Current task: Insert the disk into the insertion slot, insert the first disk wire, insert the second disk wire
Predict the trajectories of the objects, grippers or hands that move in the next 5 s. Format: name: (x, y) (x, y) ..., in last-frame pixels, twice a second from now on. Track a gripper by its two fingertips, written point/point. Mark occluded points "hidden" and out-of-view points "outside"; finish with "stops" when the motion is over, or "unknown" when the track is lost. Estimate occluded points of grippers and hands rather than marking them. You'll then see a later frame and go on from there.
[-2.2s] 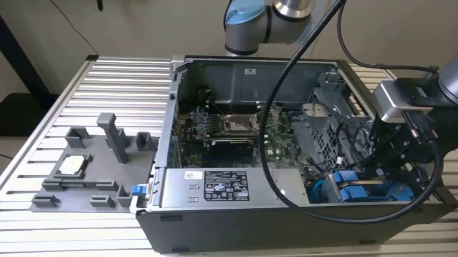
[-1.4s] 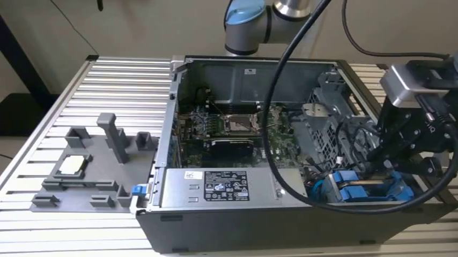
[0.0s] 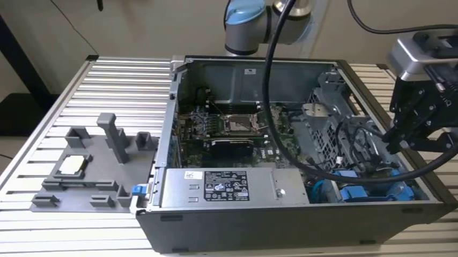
gripper: (389, 139)/(394, 147) (392, 139)/(396, 146) (393, 142)/(398, 150) (397, 143)/(402, 150) (401, 141)/(406, 149) (401, 140)/(406, 147) (400, 139)/(406, 148) (397, 136)/(407, 151) (395, 137)/(405, 152) (395, 137)/(405, 151) (397, 140)/(402, 147)

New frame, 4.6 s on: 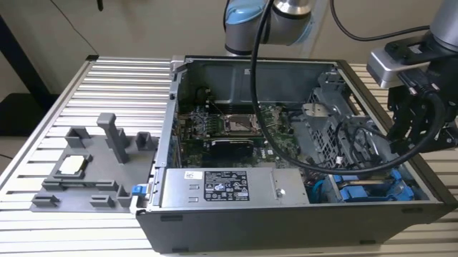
gripper: (394, 137)/(405, 151) (397, 141)/(401, 146) (398, 144)/(402, 149) (402, 154)/(406, 159) (400, 153)/(403, 158) (397, 149)/(400, 155) (397, 152)/(400, 158) (395, 154)/(398, 159) (393, 155)/(396, 160) stops

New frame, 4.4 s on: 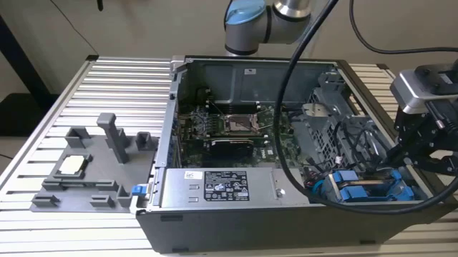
gripper: (395, 156)/(397, 161) (392, 157)/(394, 162) (391, 158)/(394, 163) (390, 158)/(393, 163) (389, 158)/(391, 164) (387, 162)/(390, 167) (386, 162)/(388, 168) (385, 164)/(388, 169) stops

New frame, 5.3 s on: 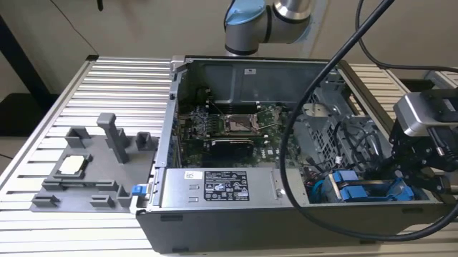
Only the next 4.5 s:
gripper: (386, 166)/(388, 171) (385, 164)/(387, 170) (383, 165)/(386, 170) (383, 166)/(385, 171) (381, 168)/(383, 173) (380, 167)/(383, 174) (386, 159)/(390, 169) (394, 150)/(399, 161) (400, 144)/(405, 154) (400, 143)/(405, 154)

